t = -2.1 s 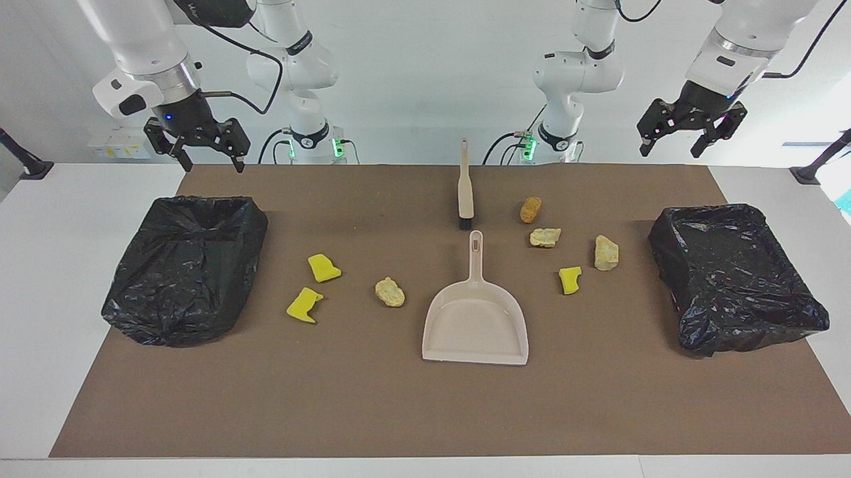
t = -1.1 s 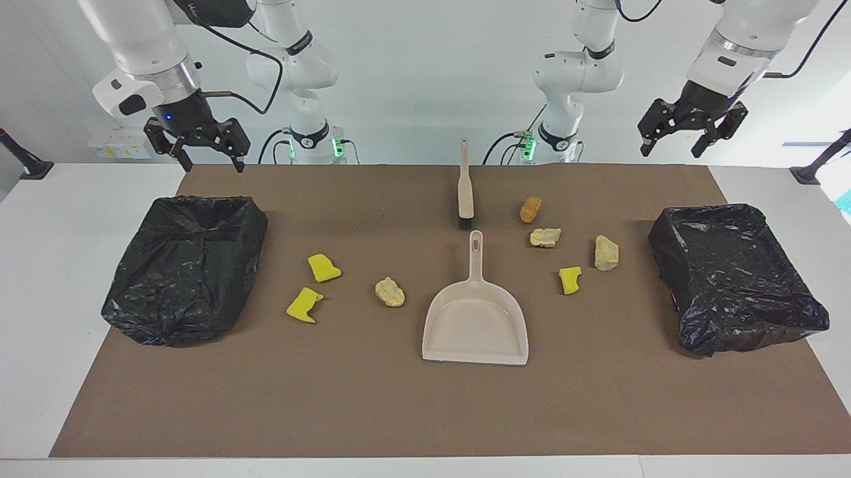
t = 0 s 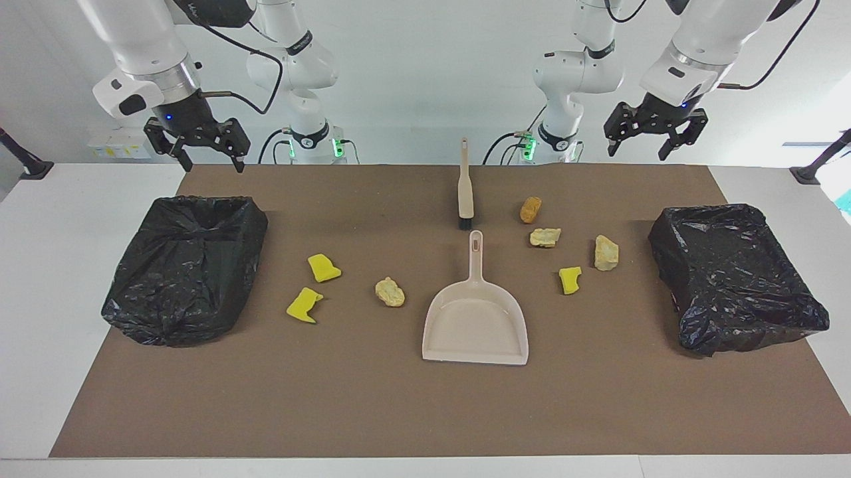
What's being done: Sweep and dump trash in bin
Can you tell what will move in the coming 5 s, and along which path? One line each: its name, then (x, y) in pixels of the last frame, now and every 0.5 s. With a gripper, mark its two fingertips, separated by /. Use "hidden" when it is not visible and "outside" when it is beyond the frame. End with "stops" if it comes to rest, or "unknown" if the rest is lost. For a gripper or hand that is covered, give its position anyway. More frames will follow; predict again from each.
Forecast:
robot's left gripper: (613, 153)/(659, 156) (563, 152)/(607, 157) (516, 153)/(556, 158) (497, 152)/(534, 158) (482, 155)/(516, 161) (461, 157)/(493, 163) (457, 160)/(487, 166) (450, 159)/(480, 165) (448, 159)/(478, 165) (457, 164)/(469, 166) (459, 164)/(467, 165)
robot's right gripper: (191, 168)/(239, 169) (189, 168)/(237, 170) (195, 168)/(243, 169) (202, 169)/(250, 169) (203, 170)/(251, 170) (213, 175)/(261, 174) (249, 193)/(294, 188) (304, 217)/(347, 206) (353, 232)/(393, 221) (412, 236)/(451, 231) (449, 245)/(485, 246)

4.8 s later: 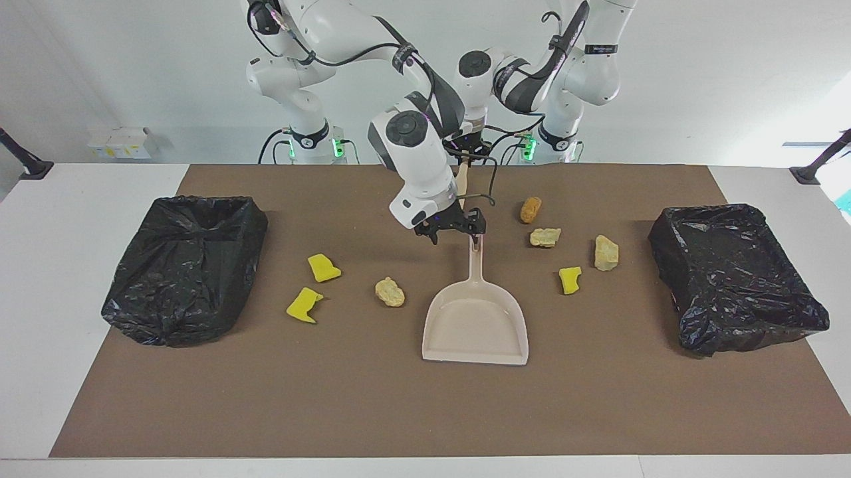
beige dustpan: (475, 313) (475, 313) (475, 313) (475, 313) (470, 315) (484, 301) (459, 282) (437, 263) (430, 248) stops
beige hand brush: (465, 190) hidden hidden (527, 195) (571, 212) (599, 227) (618, 235) (631, 239) (628, 243) (593, 246) (553, 247)
small pale bread piece: (545, 238) (545, 238) (545, 238) (545, 238) (545, 238) (545, 238) (545, 238) (545, 238) (545, 238) (538, 234) (528, 230)
large crusty bread piece: (606, 252) (606, 252) (606, 252) (606, 252) (606, 252) (606, 252) (606, 252) (606, 252) (603, 253) (572, 254) (534, 254)
yellow sponge scrap: (570, 279) (570, 279) (570, 279) (570, 279) (570, 279) (570, 279) (570, 279) (570, 279) (570, 279) (554, 280) (531, 282)
robot's left gripper: (459, 164)/(467, 166) (461, 163)/(470, 164) (473, 158)/(482, 157) (509, 163)/(519, 162) (546, 181)/(555, 178) (573, 196)/(582, 192) (604, 205)/(614, 203) (619, 208)/(628, 206) (613, 213)/(622, 211) (580, 223)/(590, 222) (547, 219)/(557, 219)
robot's right gripper: (437, 242)/(474, 241) (451, 246)/(486, 249) (453, 251)/(484, 252) (456, 256)/(477, 256) (460, 259)/(472, 259) (456, 244)/(469, 241) (406, 234)/(416, 227) (380, 232)/(387, 222) (376, 238)/(379, 227) stops

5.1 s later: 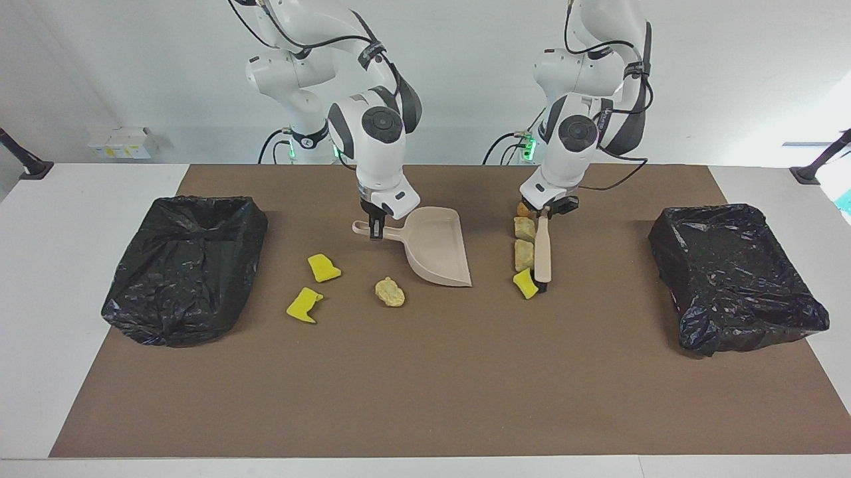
beige hand brush: (543, 247) (507, 234) (468, 217) (475, 210) (494, 186) (518, 172) (536, 169) (532, 177) (516, 191) (498, 202) (461, 200)
orange-brown bread roll: (525, 208) (522, 204) (527, 204) (527, 204) (527, 204) (527, 204) (527, 204) (521, 205) (505, 206) (487, 216) (457, 232)
small pale bread piece: (525, 228) (508, 220) (497, 216) (497, 216) (497, 216) (497, 216) (497, 216) (497, 217) (496, 219) (484, 230) (472, 246)
large crusty bread piece: (524, 254) (490, 241) (446, 225) (440, 224) (440, 224) (437, 224) (434, 224) (432, 224) (433, 224) (444, 222) (436, 225)
yellow sponge scrap: (525, 283) (488, 272) (448, 264) (445, 264) (445, 264) (444, 264) (439, 264) (437, 264) (440, 264) (451, 262) (451, 265)
robot's left gripper: (538, 216)/(547, 217) (511, 206)/(520, 208) (465, 185)/(473, 188) (468, 180)/(477, 181) (476, 151)/(485, 149) (493, 146)/(501, 141) (510, 144)/(517, 138) (509, 157)/(516, 152) (489, 171)/(496, 167) (471, 182)/(478, 178) (436, 176)/(444, 174)

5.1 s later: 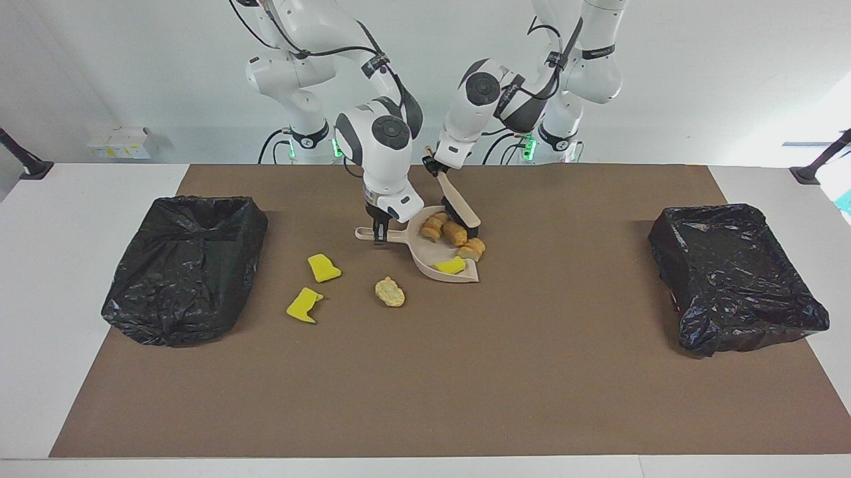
beige dustpan: (433, 243) (433, 243) (433, 243) (433, 243) (431, 246) (426, 248) (416, 246) (398, 241) (340, 244) (270, 250) (193, 249)
beige hand brush: (456, 199) (439, 200) (448, 203) (485, 220) (486, 224) (465, 218) (469, 215) (482, 211) (480, 194) (473, 174) (474, 175)
orange-brown bread roll: (453, 234) (432, 246) (434, 248) (443, 249) (438, 251) (427, 254) (416, 251) (399, 247) (338, 250) (265, 255) (187, 253)
small pale bread piece: (471, 248) (471, 248) (471, 248) (471, 249) (463, 248) (446, 244) (437, 240) (422, 234) (367, 237) (299, 244) (224, 246)
large crusty bread piece: (435, 226) (427, 228) (427, 230) (431, 230) (429, 232) (425, 235) (415, 232) (396, 227) (341, 229) (275, 233) (202, 230)
yellow sponge scrap: (451, 266) (451, 266) (451, 266) (450, 266) (447, 269) (441, 273) (433, 270) (415, 266) (350, 271) (271, 278) (190, 277)
robot's left gripper: (432, 174)/(440, 172) (428, 173)/(437, 174) (434, 167)/(443, 169) (483, 189)/(493, 189) (487, 198)/(496, 199) (459, 186)/(468, 188) (466, 185)/(475, 187) (475, 178)/(484, 179) (477, 162)/(486, 162) (462, 142)/(471, 141) (465, 152)/(473, 151)
robot's right gripper: (378, 244)/(379, 234) (378, 244)/(379, 234) (378, 244)/(378, 234) (378, 244)/(378, 234) (375, 245)/(376, 235) (370, 247)/(371, 237) (363, 249)/(364, 238) (338, 244)/(339, 232) (282, 245)/(283, 232) (201, 243)/(206, 230) (102, 224)/(112, 212)

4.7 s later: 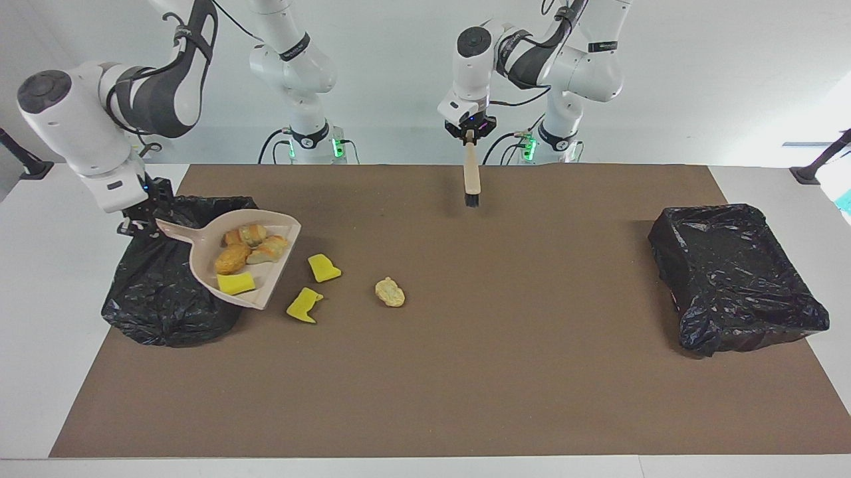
beige dustpan: (239, 255) (162, 244) (128, 240) (117, 229) (114, 220) (145, 223) (197, 238) (256, 253) (327, 266) (393, 286) (459, 306)
beige hand brush: (472, 169) (475, 179) (470, 186) stops
orange-brown bread roll: (231, 259) (158, 248) (167, 252) (168, 256) (166, 260) stops
small pale bread piece: (269, 248) (195, 244) (195, 248) (198, 248) (201, 248) (202, 248) hidden (202, 248) stops
large crusty bread piece: (246, 235) (172, 226) (161, 226) (172, 232) (180, 240) (177, 252) hidden (177, 252) stops
yellow sponge scrap: (235, 283) (159, 272) (135, 271) (146, 279) (157, 287) stops
robot's left gripper: (464, 144)/(473, 144) (462, 154)/(471, 153) (460, 159)/(469, 159) (462, 160)/(470, 160) (451, 158)/(481, 157) (473, 148)/(507, 146) (499, 151)/(540, 151) (528, 165)/(570, 165) (541, 169)/(584, 170) (589, 176)/(633, 180) (613, 179)/(656, 181)
robot's right gripper: (164, 238)/(172, 226) (78, 216)/(88, 204) (44, 195)/(56, 184) (50, 183)/(63, 173) (30, 154)/(44, 144) (67, 166)/(80, 157) (130, 185)/(143, 176) (204, 187)/(219, 182) (307, 200)/(322, 197) (386, 218)/(400, 218) (451, 243)/(464, 243)

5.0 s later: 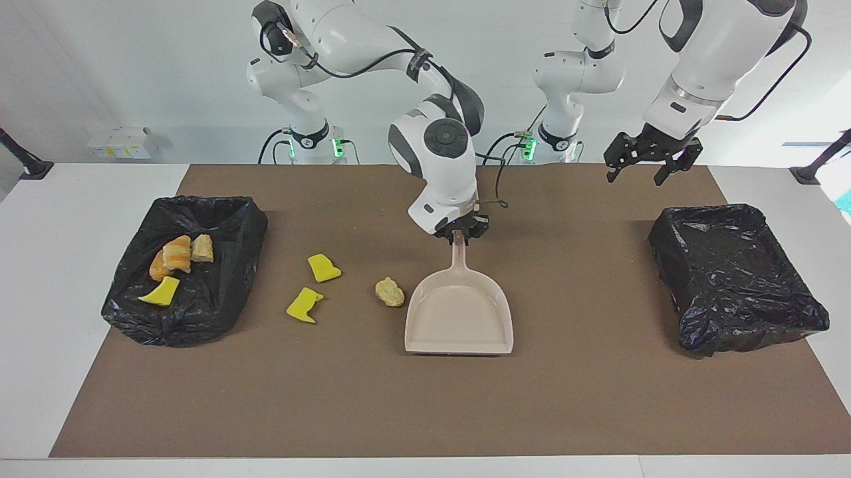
beige dustpan: (459, 305) (471, 310) stops
beige hand brush: (469, 185) hidden hidden (469, 185) (469, 185) (469, 185) (469, 185) (468, 184) (461, 187) (446, 196) (389, 204)
robot's left gripper: (612, 179)/(656, 181) (634, 182)/(677, 182) (635, 182)/(678, 181) (641, 178)/(685, 177) (643, 177)/(688, 176) (644, 177)/(690, 176) (610, 184)/(656, 185) (538, 211)/(582, 214) (492, 249)/(534, 253) (476, 271)/(515, 275) (466, 269)/(503, 271)
robot's right gripper: (450, 242)/(463, 242) (467, 253)/(484, 253) (456, 245)/(495, 245) (455, 209)/(492, 208) (456, 183)/(490, 182) (450, 160)/(481, 160) (452, 158)/(480, 157) (455, 157)/(473, 157) (456, 156)/(465, 156) (449, 167)/(458, 168) (394, 164)/(404, 166)

